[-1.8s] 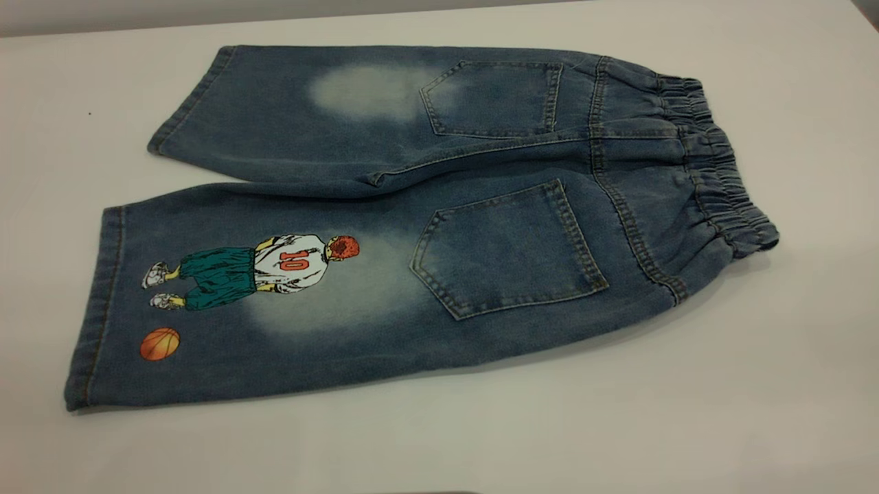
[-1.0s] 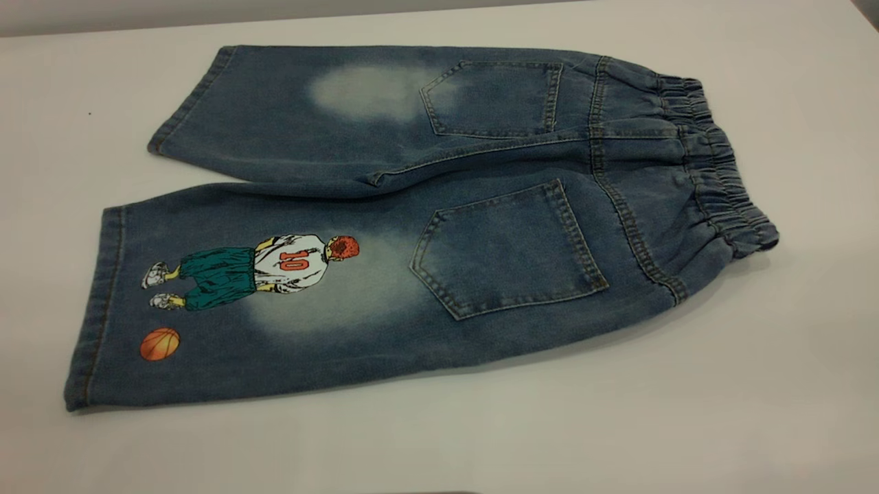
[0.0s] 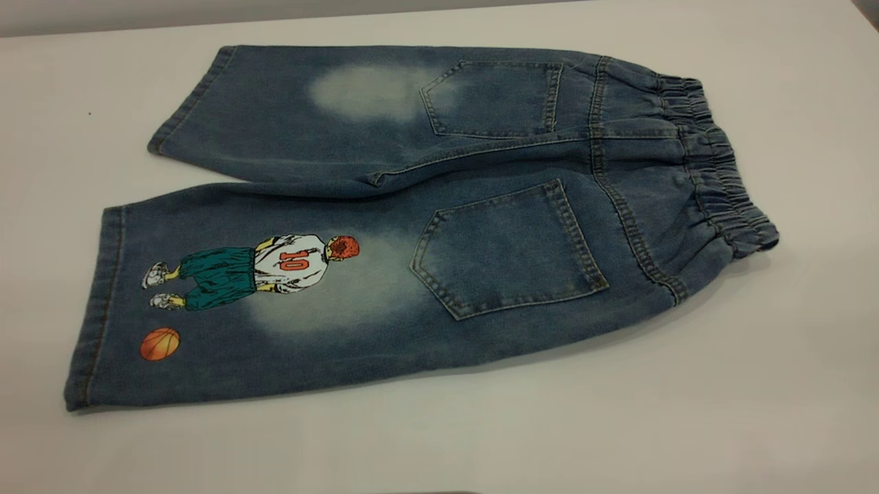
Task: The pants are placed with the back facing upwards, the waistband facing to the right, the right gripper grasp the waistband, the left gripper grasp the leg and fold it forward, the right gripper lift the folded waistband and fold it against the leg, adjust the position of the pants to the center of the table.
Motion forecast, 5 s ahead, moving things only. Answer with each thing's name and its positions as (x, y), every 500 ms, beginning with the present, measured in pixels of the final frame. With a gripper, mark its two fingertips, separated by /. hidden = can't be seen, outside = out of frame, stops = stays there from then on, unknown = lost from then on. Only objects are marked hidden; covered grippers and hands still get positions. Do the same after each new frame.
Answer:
robot's left gripper: outside outside outside outside outside/(3, 70) outside/(3, 67) outside/(1, 63) outside/(25, 108) outside/(62, 305) (12, 391)/(79, 375) (39, 392)/(101, 377)
robot's right gripper: outside outside outside (779, 195)/(851, 224) (717, 221)/(778, 249) (729, 234)/(790, 262) (712, 228)/(765, 260) (738, 242)/(742, 244) stops

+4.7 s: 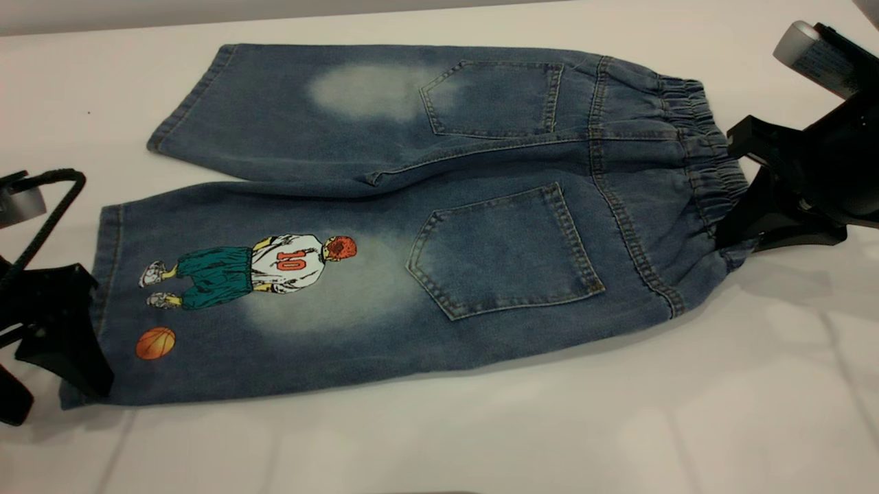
blue denim pants: (412, 218) (413, 218) (413, 218) (425, 204) (426, 173) (420, 158) (440, 142) (466, 129) (490, 122) (496, 121) (502, 125)
robot's left gripper: (19, 405)/(84, 389) (52, 389)/(105, 377) (76, 387)/(90, 384) (80, 291)/(85, 290) outside outside (122, 60)/(127, 59) (199, 15)/(203, 15) (219, 50)/(223, 50) (223, 42)/(231, 43) outside/(265, 3)
robot's right gripper: (734, 242)/(737, 244) (734, 242)/(737, 244) (733, 242)/(737, 244) (744, 168)/(748, 170) (816, 140)/(820, 142) (829, 123)/(834, 125) (773, 108)/(777, 110) (768, 107)/(772, 109) (808, 102)/(812, 103) (788, 93)/(799, 97) (757, 65)/(819, 87)

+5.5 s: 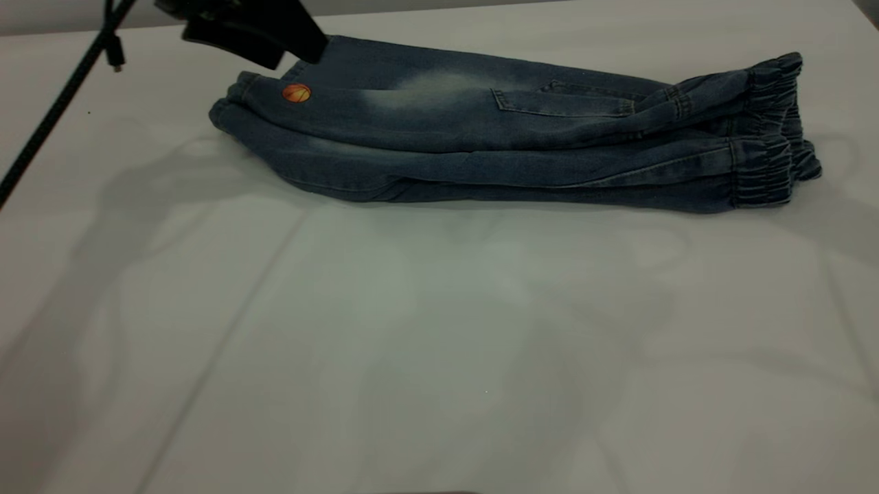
blue denim pants: (508, 129) (508, 129) (512, 125) (512, 121) (511, 123) (511, 123) (511, 123) (526, 108) (541, 93) (538, 83) (493, 93)
robot's left gripper: (283, 58)/(318, 56) (324, 56)/(361, 58) (322, 51)/(360, 54) (316, 44)/(355, 49) (373, 78)/(414, 89) (396, 75)/(437, 88) (396, 72)/(439, 84) (395, 72)/(438, 83) (376, 112)/(413, 125) (391, 134)/(428, 147) (339, 41)/(375, 56)
robot's right gripper: outside (627, 111)/(671, 127) (608, 75)/(650, 88) (606, 33)/(648, 53) (766, 69)/(818, 93) (742, 120)/(789, 143) (695, 123)/(730, 151) (717, 146)/(721, 148) (738, 45)/(741, 47) outside outside

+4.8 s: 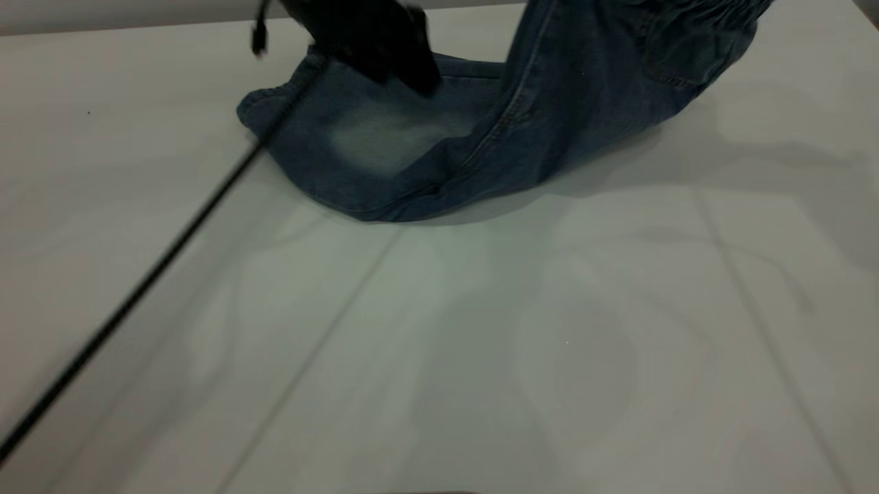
blue denim pants: (505, 93) (474, 93) (438, 91) (419, 98) (400, 104) (389, 111) (385, 117) (385, 121) (387, 124) (393, 129) (401, 133)
robot's left gripper: (398, 71)/(434, 83) (267, 52)/(305, 71) (282, 110)/(320, 127) (269, 71)/(308, 90) outside outside outside outside (374, 49)/(380, 85) (388, 126)/(393, 158) (426, 133)/(463, 154)
robot's right gripper: outside outside outside outside outside (267, 11)/(300, 15) outside outside outside outside outside

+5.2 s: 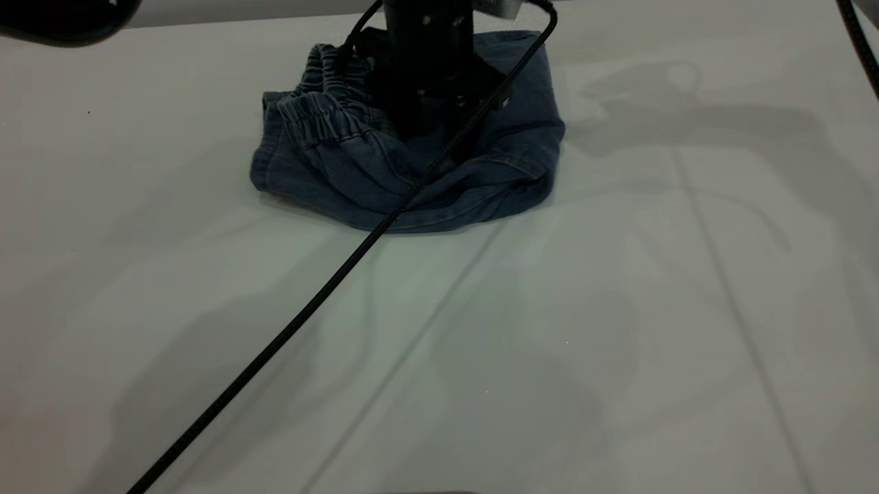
robot's left gripper: (440, 130)/(481, 149) outside/(511, 8) outside outside outside outside outside outside outside outside outside

